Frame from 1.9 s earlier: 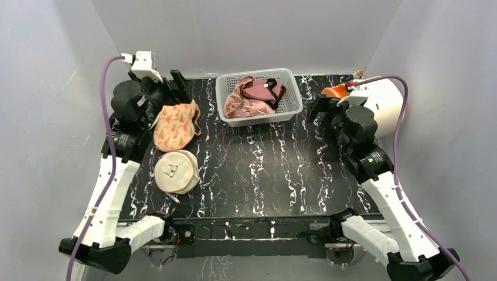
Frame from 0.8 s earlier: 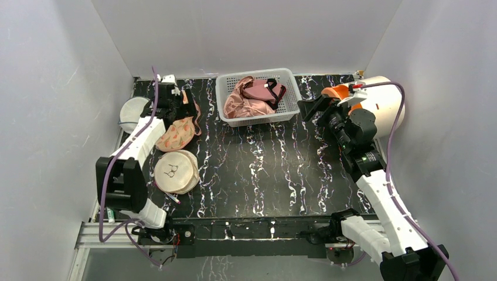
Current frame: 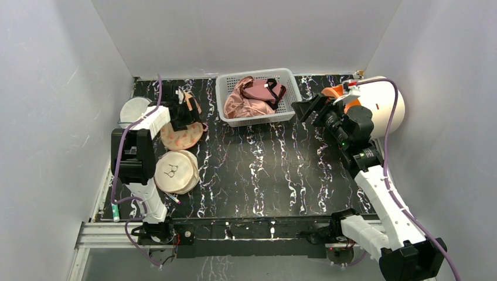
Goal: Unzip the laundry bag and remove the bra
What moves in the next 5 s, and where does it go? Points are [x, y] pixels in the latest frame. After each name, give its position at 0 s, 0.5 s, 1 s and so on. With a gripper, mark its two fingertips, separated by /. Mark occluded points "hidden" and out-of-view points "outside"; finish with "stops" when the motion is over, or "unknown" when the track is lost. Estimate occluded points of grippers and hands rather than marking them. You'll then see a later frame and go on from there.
peach patterned laundry bag: [182, 122] [187, 122] [192, 125] [201, 134] [210, 143] [220, 153] [222, 156] [221, 155] [221, 155] [223, 154] [228, 152]
robot's left gripper: [189, 128]/[203, 122] [206, 125]/[216, 117] [185, 116]/[201, 109] [195, 132]/[210, 125] [217, 153]/[229, 148] [233, 167]/[247, 162] [230, 144]/[247, 146] [216, 119]/[235, 129] [209, 121]/[229, 132] [204, 120]/[225, 130] [209, 129]/[229, 137]
robot's right gripper: [293, 103]/[311, 104] [286, 102]/[303, 102] [254, 118]/[272, 115] [259, 119]/[278, 116] [269, 122]/[290, 117] [268, 131]/[288, 126] [271, 143]/[290, 140] [256, 157]/[273, 156] [244, 168]/[259, 173] [238, 167]/[246, 172] [249, 156]/[250, 156]

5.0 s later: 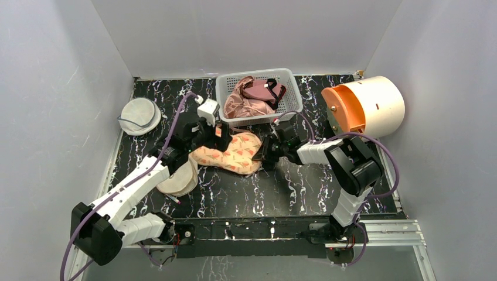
robot's left gripper: [214, 130]/[232, 138] [222, 152]/[236, 165] [243, 167]/[246, 185] [253, 172]/[255, 189] [255, 173]/[256, 174] [255, 167]/[255, 167] stops
robot's right gripper: [254, 159]/[255, 159] [261, 160]/[262, 160] [258, 158]/[273, 159] [282, 139]/[301, 139] [285, 146]/[304, 145] [274, 158]/[285, 156] [263, 170]/[269, 167] [264, 174]/[268, 172] [263, 171]/[266, 169] [261, 169]/[264, 167] [263, 166]/[263, 166]

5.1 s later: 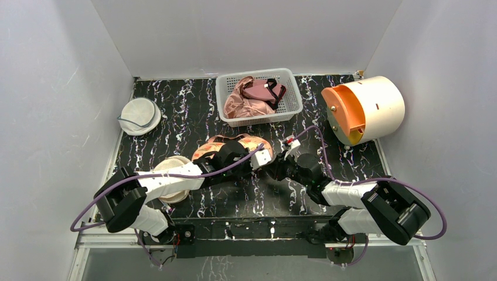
peach patterned laundry bag: [232, 155] [231, 158] [232, 158] [229, 161] [225, 164] [227, 163] [232, 164] [236, 162] stops
robot's left gripper: [255, 166]/[255, 166] [255, 164]/[255, 164] [256, 164]/[256, 164] [255, 163]/[258, 173] [257, 166]/[261, 175] [259, 168]/[259, 168] [263, 172]/[263, 172] [261, 174]/[261, 176] [263, 170]/[266, 186] [261, 174]/[263, 184] [259, 174]/[259, 174]
robot's right gripper: [263, 166]/[263, 166] [265, 164]/[265, 164] [274, 157]/[274, 157] [269, 158]/[269, 158] [262, 163]/[262, 163] [263, 161]/[263, 161] [277, 153]/[277, 153] [278, 152]/[278, 152] [276, 156]/[276, 156] [262, 171]/[262, 171] [263, 170]/[263, 170]

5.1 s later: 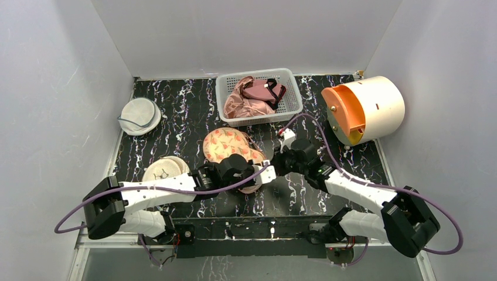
peach patterned laundry bag: [234, 159] [244, 161] [242, 165] [241, 167] [240, 165] [239, 165] [241, 164] [249, 163] [251, 170] [243, 176] [240, 178]
robot's left gripper: [259, 173]/[259, 173] [259, 174]/[259, 176] [259, 171]/[262, 189] [258, 171]/[259, 180] [257, 165]/[261, 183] [257, 168]/[260, 177] [256, 168]/[256, 168] [259, 171]/[259, 171] [258, 166]/[261, 180] [254, 165]/[258, 177] [254, 169]/[254, 169]
robot's right gripper: [267, 165]/[267, 165] [272, 162]/[272, 162] [264, 170]/[264, 170] [261, 173]/[261, 173] [261, 169]/[261, 169] [260, 169]/[260, 169] [261, 165]/[261, 165] [280, 152]/[280, 152] [273, 155]/[273, 155] [263, 167]/[263, 167] [263, 167]/[263, 167]

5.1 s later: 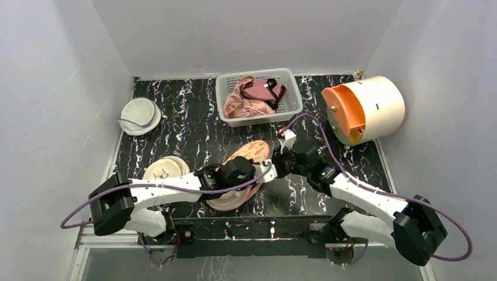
peach patterned laundry bag: [239, 178] [243, 177] [242, 177] [236, 179] [235, 180] [234, 177] [234, 172] [231, 168] [229, 171] [227, 175] [227, 179]
robot's left gripper: [254, 170]/[254, 170] [256, 167]/[256, 167] [253, 167]/[255, 173] [252, 161]/[258, 179] [256, 161]/[263, 182] [256, 169]/[258, 172] [256, 165]/[256, 165] [252, 165]/[252, 165] [250, 167]/[250, 167] [248, 166]/[248, 166] [253, 164]/[253, 164]
robot's right gripper: [263, 168]/[263, 168] [277, 153]/[277, 153] [274, 152]/[274, 152] [262, 163]/[262, 163] [261, 164]/[261, 164] [263, 162]/[263, 162] [272, 152]/[272, 152] [276, 149]/[276, 149] [270, 152]/[270, 152] [263, 155]/[263, 155] [272, 152]/[282, 151]

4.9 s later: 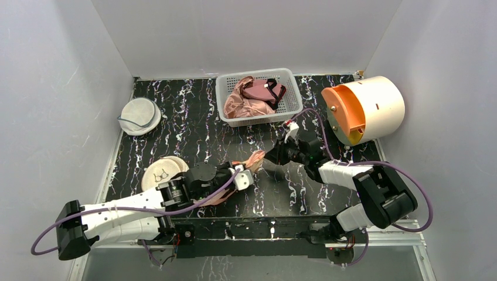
peach patterned laundry bag: [225, 179] [230, 178] [233, 178] [235, 179] [235, 179] [251, 174] stops
robot's left gripper: [247, 166]/[247, 166] [254, 167]/[255, 170] [251, 155]/[262, 176] [241, 148]/[257, 168] [220, 168]/[241, 177] [236, 187]/[256, 194] [267, 179]/[286, 187] [250, 177]/[265, 185] [256, 177]/[267, 185] [264, 174]/[270, 178] [263, 173]/[263, 173]
robot's right gripper: [265, 155]/[266, 155] [284, 141]/[298, 142] [287, 143]/[305, 143] [286, 147]/[306, 145] [287, 150]/[306, 146] [289, 150]/[307, 145] [290, 149]/[309, 145] [291, 148]/[310, 144] [292, 147]/[311, 144] stops

